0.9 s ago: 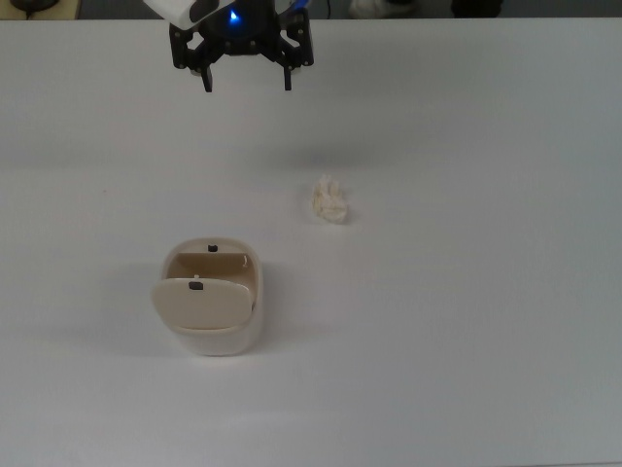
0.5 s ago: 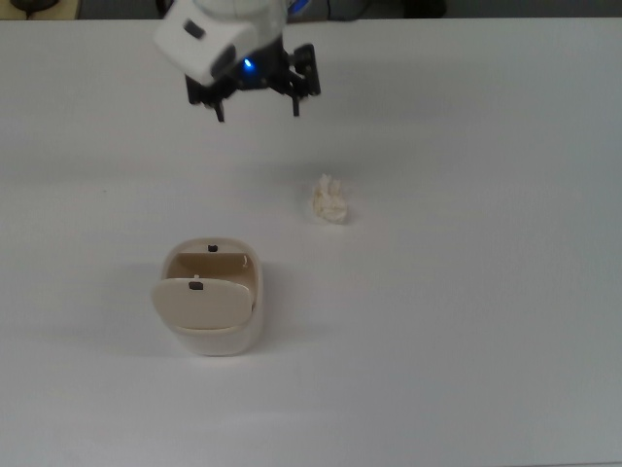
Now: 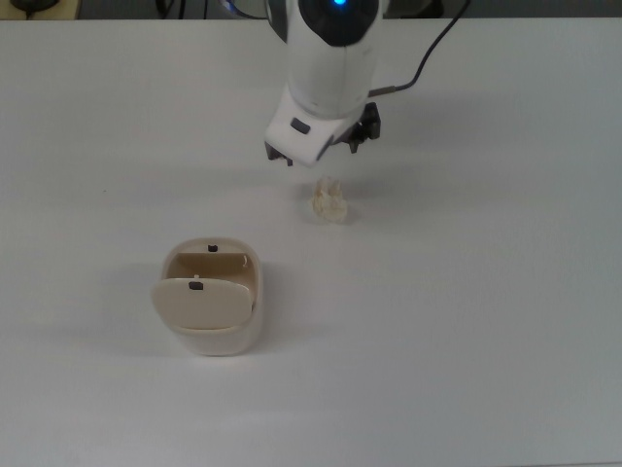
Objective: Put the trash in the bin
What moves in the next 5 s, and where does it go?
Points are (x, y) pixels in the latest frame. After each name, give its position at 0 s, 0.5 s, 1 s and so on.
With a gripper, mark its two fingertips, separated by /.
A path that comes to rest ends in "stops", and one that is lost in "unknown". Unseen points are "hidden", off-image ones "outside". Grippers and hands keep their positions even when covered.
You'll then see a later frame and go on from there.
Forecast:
crumpled white paper: (329, 200) (329, 200) (331, 202) (326, 209) (259, 202) (199, 251) hidden hidden hidden hidden hidden
gripper: (293, 161)/(351, 150) (304, 196)/(356, 184) (319, 210)/(343, 203) (312, 208)/(327, 206) (244, 198)/(266, 200) (183, 243)/(208, 247) (167, 243)/(230, 252) (215, 192)/(284, 200) (214, 72)/(285, 78) (201, 38)/(275, 45) (201, 60)/(275, 66)

